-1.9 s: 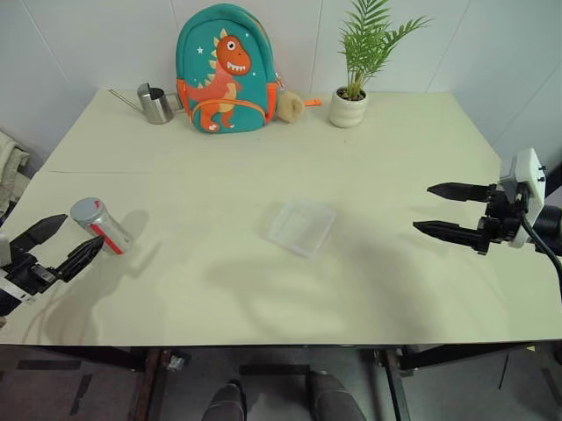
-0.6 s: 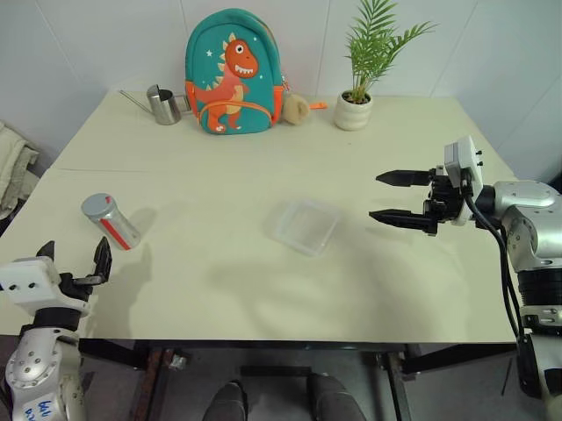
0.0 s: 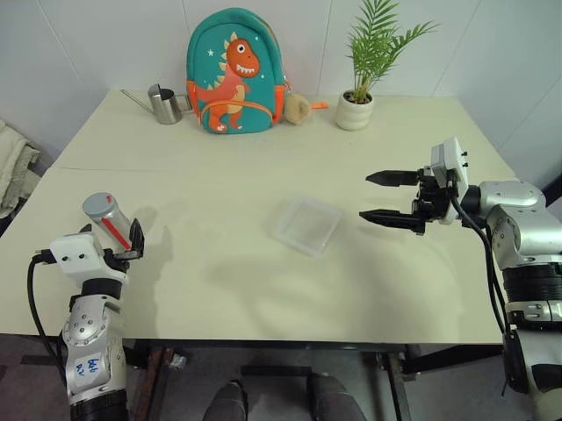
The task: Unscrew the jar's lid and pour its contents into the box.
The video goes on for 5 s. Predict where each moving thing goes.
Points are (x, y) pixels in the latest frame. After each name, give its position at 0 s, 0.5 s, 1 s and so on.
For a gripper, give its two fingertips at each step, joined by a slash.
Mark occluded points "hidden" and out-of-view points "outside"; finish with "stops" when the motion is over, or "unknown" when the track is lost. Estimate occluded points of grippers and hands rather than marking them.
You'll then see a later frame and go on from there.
silver jar with red stripe: (114, 223) (114, 223) (114, 223) (125, 217) (178, 207) (231, 196) (268, 206) (276, 212) (277, 214) (277, 216) (275, 234)
gray lid with red arrow: (98, 204) (98, 204) (98, 204) (112, 196) (169, 185) (226, 174) (268, 181) (277, 188) (278, 190) (278, 191) (273, 211)
left gripper: (90, 224)/(136, 218) (91, 219)/(134, 211) (97, 215)/(139, 209) (106, 214)/(135, 209) (165, 200)/(187, 204) (223, 185)/(239, 200) (262, 193)/(274, 212) (270, 199)/(281, 220) (271, 202)/(281, 223) (271, 203)/(281, 225) (268, 218)/(278, 244)
right gripper: (365, 178)/(358, 214) (364, 176)/(357, 211) (363, 175)/(356, 211) (363, 175)/(356, 210) (343, 174)/(328, 208) (323, 172)/(299, 206) (301, 162)/(266, 190) (291, 167)/(255, 194) (283, 171)/(255, 198) (277, 175)/(256, 201) (264, 191)/(254, 226)

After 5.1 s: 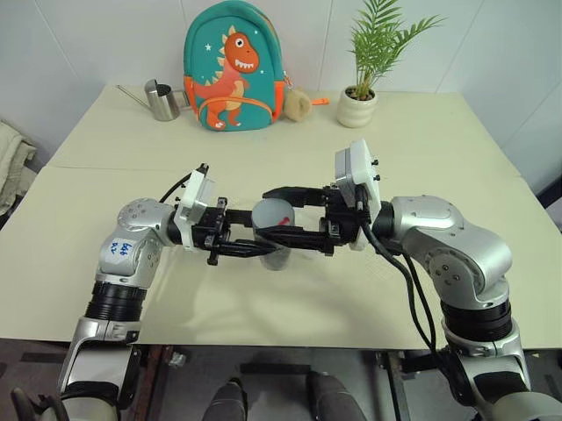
silver jar with red stripe: (274, 238) (275, 240) (276, 240) (278, 239) (280, 235) (277, 228) (273, 224) (276, 224) (278, 224) stops
gray lid with red arrow: (272, 215) (273, 218) (276, 218) (280, 216) (282, 212) (279, 205) (274, 200) (276, 200) (278, 200) stops
left gripper: (268, 221)/(278, 248) (269, 222)/(278, 252) (270, 223)/(280, 252) (273, 220)/(282, 251) (275, 217)/(284, 247) (273, 212)/(281, 239) (269, 209)/(279, 234) (272, 208)/(281, 234) stops
right gripper: (262, 195)/(255, 231) (259, 198)/(256, 236) (252, 188)/(246, 237) (249, 181)/(240, 232) (255, 175)/(243, 225) (280, 172)/(267, 221) (299, 169)/(283, 215) (280, 165)/(260, 209) (261, 161)/(237, 204) (254, 160)/(230, 202) (255, 168)/(234, 208)

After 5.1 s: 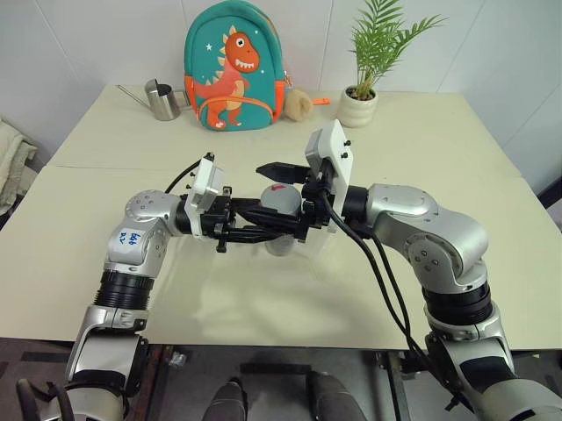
right gripper: (256, 170)/(235, 210) (269, 171)/(247, 211) (280, 173)/(260, 214) (288, 176)/(269, 217) (288, 176)/(269, 218) (284, 175)/(266, 218) (281, 174)/(263, 218) (280, 176)/(264, 216) stops

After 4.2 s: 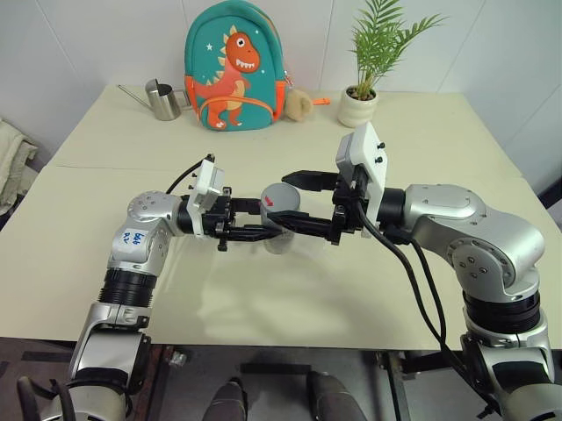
silver jar with red stripe: (280, 221) (280, 221) (279, 221) (279, 221) (260, 201) (241, 182) (243, 168) (275, 177) (309, 177) (341, 161) (334, 149)
gray lid with red arrow: (280, 199) (280, 199) (279, 200) (279, 200) (327, 218) (374, 235) (399, 247) (399, 249) (402, 251) (409, 254) (410, 255)
left gripper: (275, 207)/(284, 232) (275, 207)/(283, 232) (274, 207)/(283, 232) (274, 207)/(283, 232) (255, 189)/(265, 212) (237, 171)/(248, 192) (240, 160)/(251, 176) (271, 174)/(283, 178) (306, 180)/(318, 174) (341, 171)/(349, 168) (333, 161)/(339, 150)
right gripper: (281, 179)/(266, 215) (280, 180)/(267, 215) (279, 181)/(267, 214) (278, 182)/(268, 214) (326, 204)/(314, 227) (374, 226)/(360, 240) (402, 239)/(386, 249) (415, 234)/(397, 259) (426, 231)/(407, 268) (435, 230)/(416, 270) (442, 222)/(422, 262)

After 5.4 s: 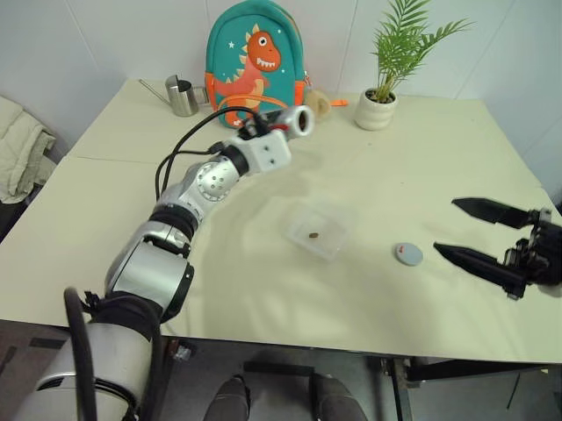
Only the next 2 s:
silver jar with red stripe: (286, 124) (267, 160) (252, 183) (244, 186) (238, 187)
gray lid with red arrow: (408, 253) (406, 252) (403, 251) (400, 250) (397, 249)
left gripper: (289, 128)/(283, 111) (261, 156)/(270, 156) (242, 175)/(262, 191) (229, 186)/(249, 213) (216, 197)/(231, 228)
right gripper: (451, 201)/(433, 244) (435, 188)/(423, 229) (426, 179)/(417, 220) (427, 180)/(418, 220) (429, 182)/(421, 221)

